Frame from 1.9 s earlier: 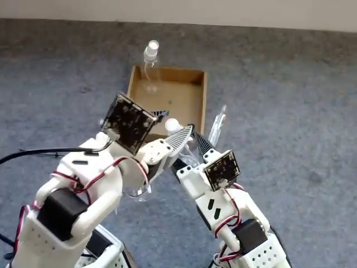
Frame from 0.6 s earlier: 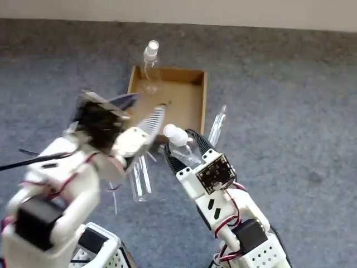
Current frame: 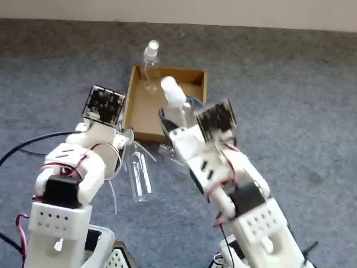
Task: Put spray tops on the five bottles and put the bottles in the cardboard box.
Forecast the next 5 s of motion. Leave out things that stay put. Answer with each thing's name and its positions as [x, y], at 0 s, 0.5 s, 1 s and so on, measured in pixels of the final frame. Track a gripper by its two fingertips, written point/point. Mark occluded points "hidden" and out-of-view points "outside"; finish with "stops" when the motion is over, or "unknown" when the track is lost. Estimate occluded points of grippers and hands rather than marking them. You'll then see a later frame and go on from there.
clear bottle with spray top: [180, 109] [154, 111] [161, 106] [168, 102] [175, 82] [180, 63] [182, 66] [184, 68] [186, 69] stops
left gripper: [109, 124]/[132, 129] [110, 140]/[146, 146] [115, 139]/[151, 146] [119, 138]/[155, 145] [107, 132]/[144, 138] [94, 127]/[133, 131] stops
right gripper: [161, 109]/[187, 97] [137, 116]/[161, 103] [142, 111]/[167, 98] [147, 105]/[173, 93] [157, 81]/[181, 72] [165, 59]/[188, 53] [167, 62]/[190, 57] [169, 65]/[194, 60] [172, 63]/[198, 60] [174, 58]/[201, 54] [186, 54]/[213, 51]

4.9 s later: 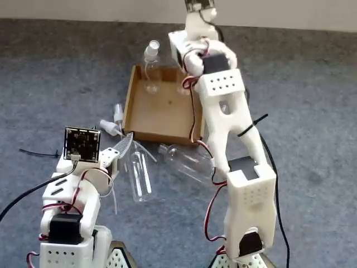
clear plastic bottle: [214, 134] [214, 134] [214, 134] [219, 133] [249, 141] [276, 150] [300, 160] hidden hidden hidden hidden
right gripper: [178, 47]/[205, 44] [216, 79]/[244, 79] [213, 120]/[239, 121] [209, 129]/[230, 130] [237, 145]/[257, 147] [263, 156]/[284, 160] [288, 166]/[308, 172] [294, 170]/[315, 176] [288, 170]/[311, 176] [287, 176]/[309, 183] [285, 169]/[307, 176]

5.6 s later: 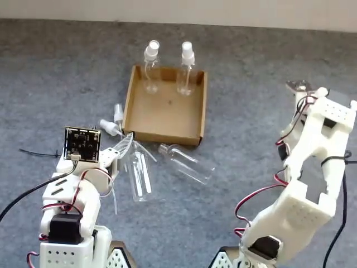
clear plastic bottle: hidden hidden hidden hidden [262, 180] [262, 180] [262, 165] [207, 133] [184, 146] [178, 162] [180, 161]
white spray top with tube: [104, 169] [104, 169] [104, 169] [104, 169] [104, 169] [100, 171] [88, 151] [64, 101] [122, 89] [170, 90] [175, 94]
left gripper: [94, 127]/[133, 132] [94, 127]/[133, 132] [85, 125]/[124, 129] [62, 129]/[99, 128] [73, 151]/[102, 146] [86, 157]/[102, 154] [78, 138]/[91, 135] [50, 79]/[67, 75] [114, 61]/[134, 62] [168, 59]/[190, 65] [174, 65]/[194, 70]
right gripper: [283, 160]/[306, 166] [279, 168]/[301, 174] [278, 164]/[298, 169] [268, 162]/[287, 161] [248, 174]/[268, 167] [248, 174]/[268, 167] [246, 164]/[267, 157] [190, 129]/[213, 119] [165, 143]/[187, 128] [157, 159]/[178, 140] [159, 158]/[180, 139]

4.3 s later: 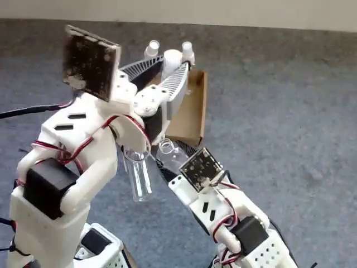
white spray top with tube: [168, 88] [173, 93] [178, 97] [178, 124] [175, 137] [175, 137] [176, 136] [175, 136] [175, 136] [175, 139] [175, 142]
left gripper: [166, 57]/[188, 63] [172, 63]/[192, 68] [177, 68]/[197, 73] [172, 109]/[189, 112] [165, 121]/[187, 130] [157, 100]/[181, 111] [155, 108]/[179, 118] [150, 109]/[177, 118] [148, 99]/[173, 107] [151, 106]/[172, 116] [155, 114]/[176, 125]
right gripper: [157, 159]/[177, 141] [158, 158]/[179, 140] [160, 157]/[180, 139] [162, 160]/[184, 139] [163, 161]/[186, 140] [162, 156]/[184, 137] stops

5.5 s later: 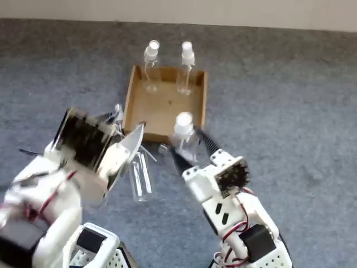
clear plastic bottle: [186, 150] [181, 107] [164, 89] [151, 90] [145, 92] [144, 92] [145, 92] [146, 92] [147, 92] [147, 94] [147, 96]
white spray top with tube: [184, 133] [180, 89] [161, 70] [148, 70] [143, 73] [142, 73] [142, 73] [143, 73] [145, 73] [145, 76] [146, 79]
left gripper: [118, 113]/[144, 122] [91, 137]/[113, 141] [82, 142]/[102, 144] stops
right gripper: [170, 147]/[197, 129] [165, 96]/[191, 84] [148, 78]/[172, 68] [136, 77]/[158, 69] [132, 80]/[152, 72] [131, 80]/[151, 71] [131, 80]/[151, 71] [133, 80]/[152, 70] [134, 82]/[155, 71] [135, 86]/[157, 76] [136, 91]/[160, 81]

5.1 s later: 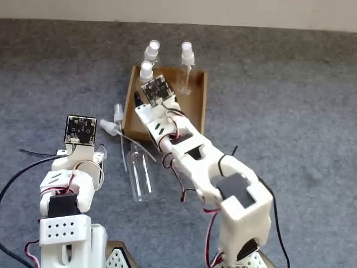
clear plastic bottle: [139, 173] [139, 173] [139, 173] [139, 176] [180, 162] [249, 134] [278, 153] [283, 160] [284, 160] stops
white spray top with tube: [119, 133] [119, 133] [119, 133] [118, 135] [118, 136] [118, 136] [118, 136] [120, 137] [118, 142] [108, 149] [99, 157]
left gripper: [83, 143]/[103, 145] [78, 143]/[98, 145] [76, 143]/[96, 145] [76, 143]/[96, 145] [74, 140]/[94, 142] [70, 135]/[92, 136] [70, 127]/[90, 123] [88, 128]/[106, 119] [93, 135]/[113, 124] [92, 140]/[110, 135] [91, 144]/[108, 146]
right gripper: [136, 92]/[161, 82] [133, 123]/[155, 111] [131, 163]/[152, 151] [130, 184]/[149, 173] [172, 174]/[191, 162] [241, 150]/[262, 138] [270, 167]/[289, 160] [275, 174]/[294, 168] [276, 175]/[295, 168] stops

